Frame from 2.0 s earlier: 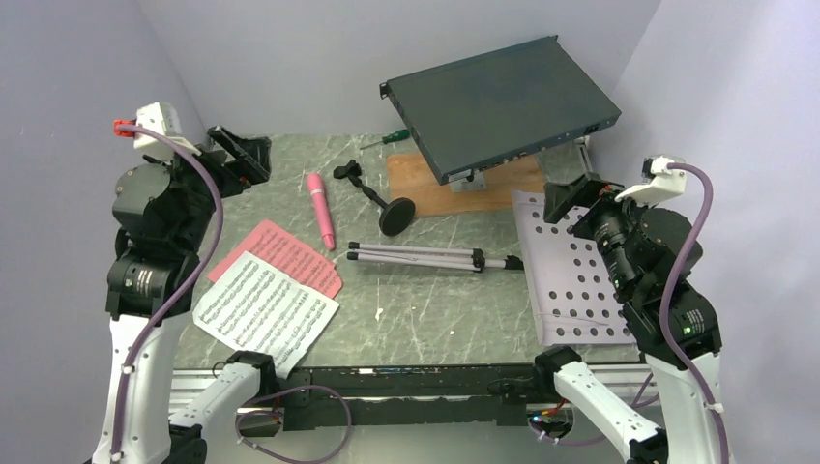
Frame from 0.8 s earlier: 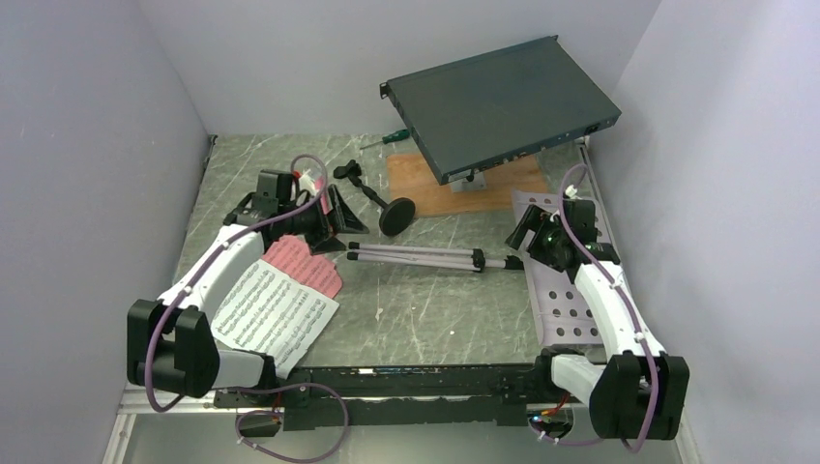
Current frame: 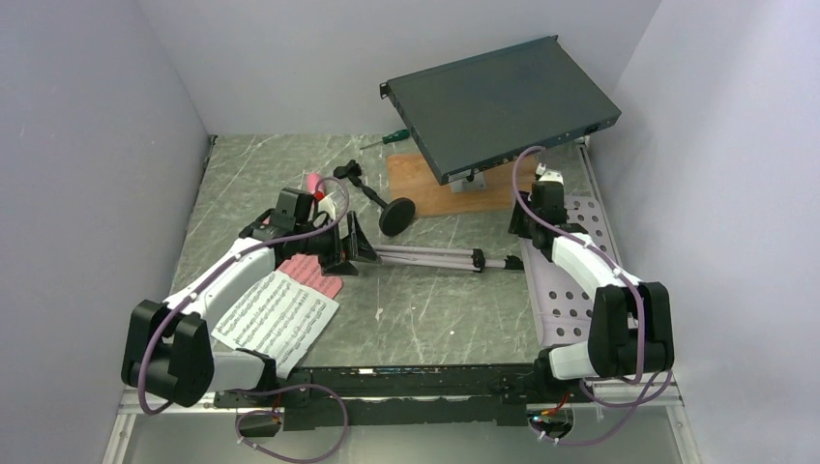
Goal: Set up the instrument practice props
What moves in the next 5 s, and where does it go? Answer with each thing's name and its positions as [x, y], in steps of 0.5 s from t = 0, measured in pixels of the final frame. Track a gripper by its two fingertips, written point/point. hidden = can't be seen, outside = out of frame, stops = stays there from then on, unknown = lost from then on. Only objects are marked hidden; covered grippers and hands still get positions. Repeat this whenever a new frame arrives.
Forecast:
lilac perforated music stand: [536, 267] [536, 267] [536, 267] [537, 267] [540, 268] [537, 261] [531, 248] [528, 242] [522, 243] [523, 246] [527, 249]
robot's left gripper: [358, 272]/[380, 262] [344, 278]/[370, 272] [343, 277]/[368, 272] [342, 276]/[368, 271] [342, 268]/[368, 263] [350, 260]/[373, 255] [366, 247]/[385, 248] [432, 252]/[454, 270] [455, 254]/[481, 270] [467, 288]/[492, 307] [472, 285]/[493, 303]
robot's right gripper: [513, 223]/[528, 226] [516, 205]/[524, 205] [512, 204]/[523, 204] [515, 208]/[515, 208] [521, 212]/[522, 212] [514, 212]/[515, 212] [516, 207]/[517, 207] [514, 212]/[515, 211] [516, 214]/[517, 214] [518, 223]/[519, 223] [521, 226]/[522, 226]

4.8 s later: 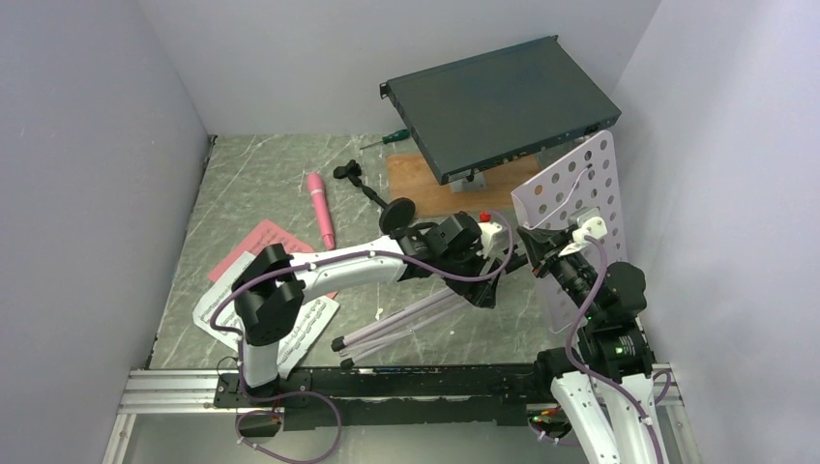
lilac perforated music stand: [528, 250] [525, 249] [523, 247] [521, 241] [514, 246] [511, 247] [527, 214] [526, 187] [528, 162] [536, 140] [542, 127]
robot's left gripper: [471, 288]/[492, 304] [477, 284]/[500, 303] [497, 277]/[510, 286] [504, 280]/[509, 285] [493, 272]/[498, 278] [496, 262]/[500, 269] [491, 236]/[494, 244] [482, 217]/[486, 224] [497, 211]/[500, 219] [508, 199]/[510, 207] [522, 188]/[523, 196]
robot's right gripper: [520, 225]/[521, 225] [521, 226]/[522, 226] [519, 228]/[520, 227] [521, 230]/[522, 229] [541, 237]/[583, 212] [612, 238]/[662, 231] [652, 248]/[700, 256] [520, 249]/[553, 235] [498, 251]/[519, 238] [487, 258]/[502, 241] [485, 248]/[492, 233]

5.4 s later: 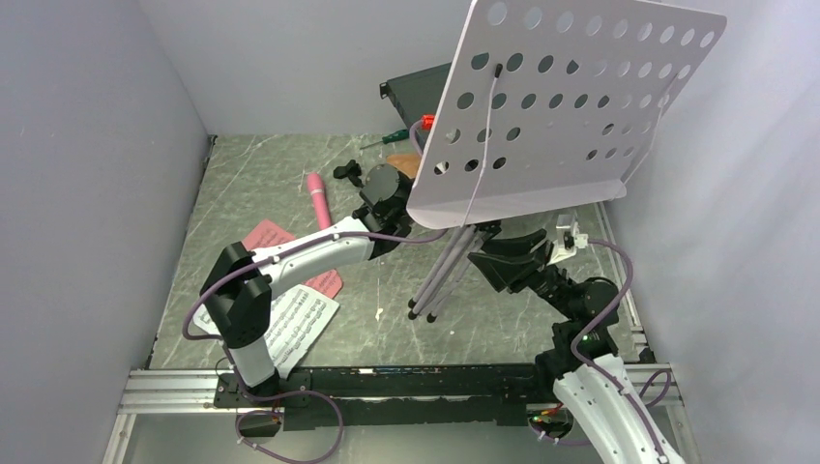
lilac perforated music stand: [551, 122] [558, 124] [550, 124] [532, 128] [502, 141] [462, 150] [462, 158] [483, 160] [504, 160] [523, 153] [541, 150]
robot's left gripper: [526, 188]/[526, 196] [526, 185]/[526, 193] [522, 190]/[520, 200] [507, 182]/[506, 191] [495, 183]/[495, 192] [475, 199]/[478, 207] [473, 210]/[474, 219] [474, 214]/[474, 223] [486, 211]/[485, 220] [497, 205]/[496, 214] [506, 188]/[504, 197]
robot's right gripper: [469, 252]/[476, 240] [463, 242]/[464, 240] [461, 239]/[462, 237] [454, 234]/[456, 232] [464, 236]/[466, 234] [460, 247]/[462, 246] [452, 264]/[480, 247] [457, 252]/[485, 230] [449, 238]/[470, 216] [452, 222]/[467, 210] [453, 238]/[473, 224]

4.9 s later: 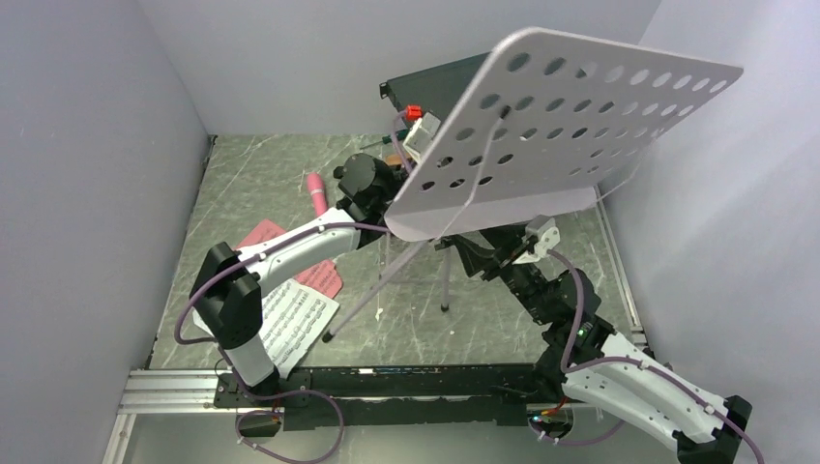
lilac perforated music stand: [541, 147] [541, 161] [540, 153] [532, 143] [533, 137] [522, 133] [508, 132] [519, 128] [548, 128] [574, 125] [590, 125]
robot's left gripper: [508, 191]/[506, 200] [507, 189]/[503, 200] [504, 188]/[500, 198] [502, 187]/[497, 198] [505, 186]/[500, 196] [505, 186]/[500, 196] [504, 185]/[499, 195] [516, 184]/[513, 192] [542, 190]/[540, 199] [559, 189]/[555, 196] [573, 188]/[567, 196]
robot's right gripper: [451, 233]/[470, 219] [439, 261]/[463, 237] [452, 239]/[476, 209] [431, 227]/[455, 201] [423, 221]/[442, 203] [425, 238]/[437, 229] [441, 241]/[449, 236] [455, 248]/[464, 243] [470, 257]/[478, 251] [489, 256]/[498, 252] [503, 246]/[513, 242]

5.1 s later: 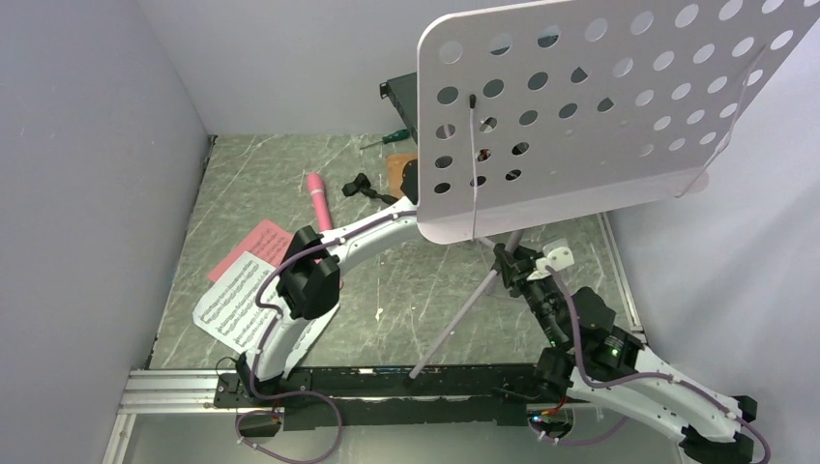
lilac perforated music stand: [592, 126] [508, 123] [469, 133] [467, 136] [451, 139] [425, 141] [419, 138] [418, 118] [394, 112] [388, 114] [402, 109]
pink microphone: [320, 210] [296, 207] [231, 205] [187, 209] stops
black desktop microphone stand: [389, 205] [348, 206] [307, 202] [307, 188] [306, 180] [306, 186] stops
robot's left gripper: [569, 189]/[563, 197] [490, 180]/[486, 188] [485, 188]/[481, 197] [480, 192]/[475, 201] [472, 194]/[468, 203] [440, 187]/[442, 200] [425, 216]/[445, 235] [437, 209]/[440, 212] [424, 202]/[426, 208] stops
robot's right gripper: [499, 244]/[508, 240] [442, 235]/[451, 230] [438, 239]/[447, 234] [434, 240]/[442, 235] [428, 242]/[436, 237] [412, 240]/[419, 236] [411, 240]/[419, 236] [410, 237]/[418, 233] [398, 226]/[406, 223] [402, 222]/[410, 219] [400, 220]/[411, 216]

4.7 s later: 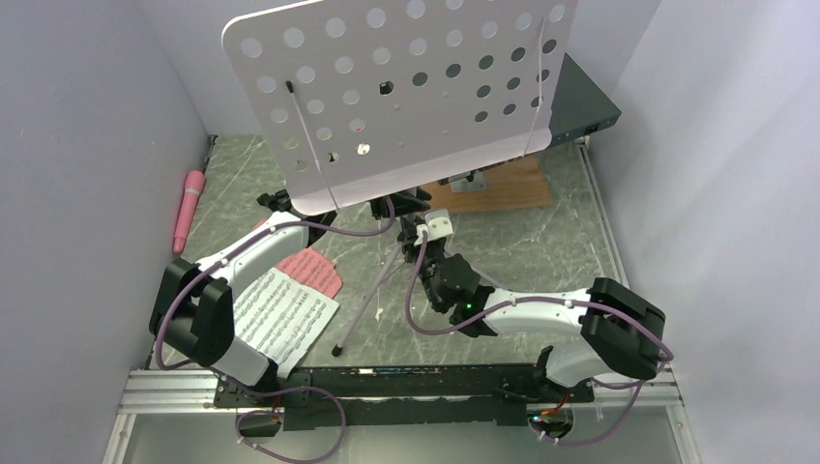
robot's right gripper: [402, 216]/[410, 214] [395, 237]/[423, 222] [416, 238]/[448, 223] [413, 257]/[437, 242] [424, 259]/[436, 234] [416, 251]/[420, 237] [413, 241]/[414, 240] [423, 244]/[424, 244] [425, 246]/[425, 247] [447, 251]/[459, 268] [419, 276]/[432, 240]

